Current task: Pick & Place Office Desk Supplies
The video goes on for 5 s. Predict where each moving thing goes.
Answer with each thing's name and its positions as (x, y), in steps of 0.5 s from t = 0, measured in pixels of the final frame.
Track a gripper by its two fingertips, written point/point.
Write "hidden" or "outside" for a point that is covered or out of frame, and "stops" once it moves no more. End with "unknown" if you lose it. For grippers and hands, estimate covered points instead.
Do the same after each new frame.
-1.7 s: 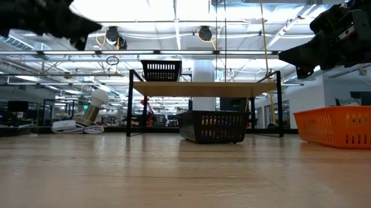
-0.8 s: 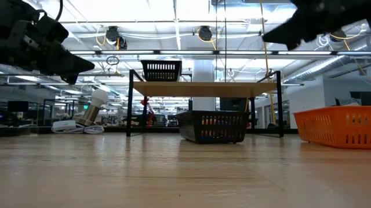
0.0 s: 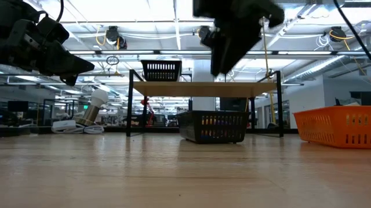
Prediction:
black plastic basket: (213, 127) (213, 127) (212, 127) (212, 126) (214, 113) (229, 68) (230, 39) (218, 51) (208, 62) (203, 69) (202, 72)
robot's right gripper: (221, 76)/(213, 78) (225, 114)/(216, 115) (224, 117)/(215, 117) (224, 130)/(218, 130) (222, 119)/(222, 119) (238, 68)/(238, 68) (237, 12)/(237, 12) (221, 49)/(221, 49) (209, 56)/(209, 56) (203, 70)/(203, 70) (202, 72)/(202, 72)

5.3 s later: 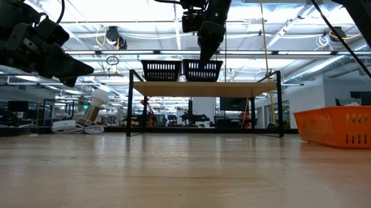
robot's right gripper: (202, 72)/(202, 72) (201, 71)/(201, 72) (204, 65)/(204, 66) (219, 11)/(219, 15) outside (287, 22)/(287, 22) (284, 43)/(284, 43) (284, 52)/(284, 52) (281, 29)/(281, 29) (315, 60)/(311, 63) (355, 92)/(342, 96)

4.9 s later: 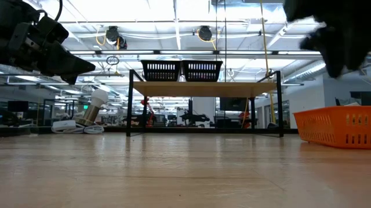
orange plastic basket: (342, 127) (344, 127) (344, 127) (342, 127) (340, 114) (337, 101) (315, 83) (287, 64) (260, 44) (249, 50) (243, 61)
robot's right gripper: (342, 75)/(328, 81) (367, 121)/(354, 123) outside/(364, 129) outside outside outside outside (310, 22)/(310, 22) (271, 32)/(271, 32) (259, 47)/(259, 47) (249, 60)/(249, 60)

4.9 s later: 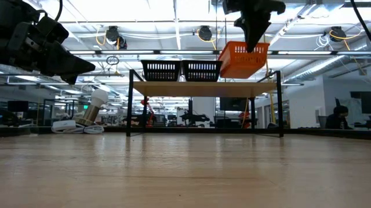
orange plastic basket: (243, 60) (242, 65) (242, 70) (241, 73) stops
robot's left gripper: (95, 68)/(94, 67) (95, 68)/(94, 67) (95, 68)/(94, 67) (95, 68)/(94, 67) (97, 67)/(97, 66) (109, 35)/(109, 35) (103, 4)/(103, 4) (101, 5)/(101, 5) (104, 29)/(104, 29) (93, 35)/(93, 35) (94, 54)/(94, 54)
robot's right gripper: (250, 56)/(250, 56) (248, 73)/(248, 73) (245, 75)/(245, 75) (245, 75)/(243, 75) (253, 53)/(250, 54) outside (281, 24)/(281, 24) (284, 26)/(284, 26) (290, 29)/(290, 29) (290, 38)/(290, 38) (285, 63)/(285, 63)

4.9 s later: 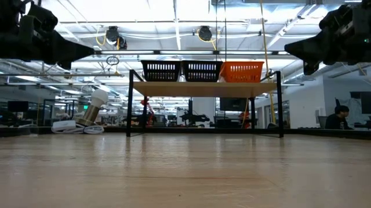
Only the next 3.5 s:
robot's right gripper: (285, 61)/(285, 61) (284, 64)/(284, 64) (282, 71)/(282, 71) stops

